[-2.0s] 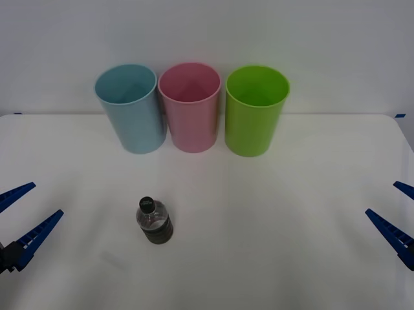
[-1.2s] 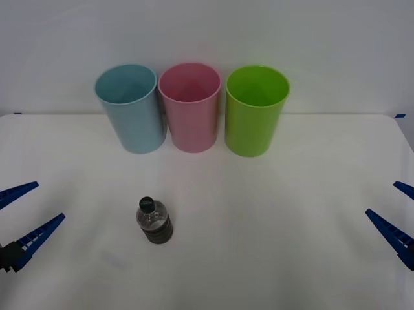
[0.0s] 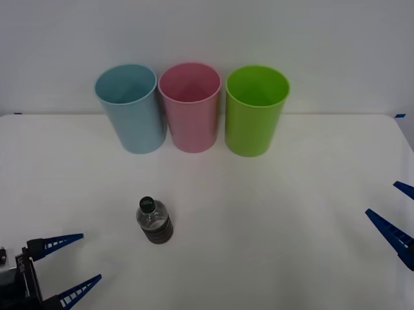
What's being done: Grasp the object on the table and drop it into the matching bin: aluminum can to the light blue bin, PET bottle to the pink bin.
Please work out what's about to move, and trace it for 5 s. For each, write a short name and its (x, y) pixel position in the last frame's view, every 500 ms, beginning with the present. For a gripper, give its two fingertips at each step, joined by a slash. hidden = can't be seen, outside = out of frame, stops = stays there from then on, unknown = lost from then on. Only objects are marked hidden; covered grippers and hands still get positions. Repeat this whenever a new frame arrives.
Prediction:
plastic bottle with black cap: (155, 222) (155, 222) (155, 222) (155, 222) (155, 222) (154, 221) (154, 220) (140, 211) (107, 191) (100, 145) (104, 91)
robot's left gripper: (97, 276)/(81, 238) (128, 270)/(107, 235) (146, 256)/(123, 223) (162, 246)/(138, 216) (174, 235)/(148, 207) (177, 231)/(153, 205) (168, 219)/(162, 212) (156, 212)/(150, 206) (122, 189)/(116, 184) (119, 151)/(112, 146) (125, 90)/(116, 86)

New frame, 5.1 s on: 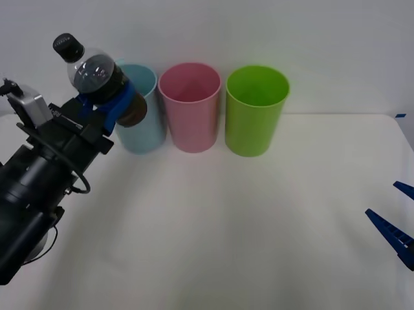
plastic bottle with black cap: (105, 84) (132, 61) (159, 39) (178, 24) (182, 44) (187, 102) (185, 115) stops
robot's left gripper: (124, 82)/(115, 78) (152, 46)/(143, 43) (179, 27)/(171, 24) (191, 22)/(183, 19) (197, 24)/(180, 17) (206, 27)/(169, 14) (197, 34)/(162, 21) (160, 49)/(125, 37) (121, 86)/(86, 70) (101, 141)/(69, 118) (89, 196)/(63, 165)

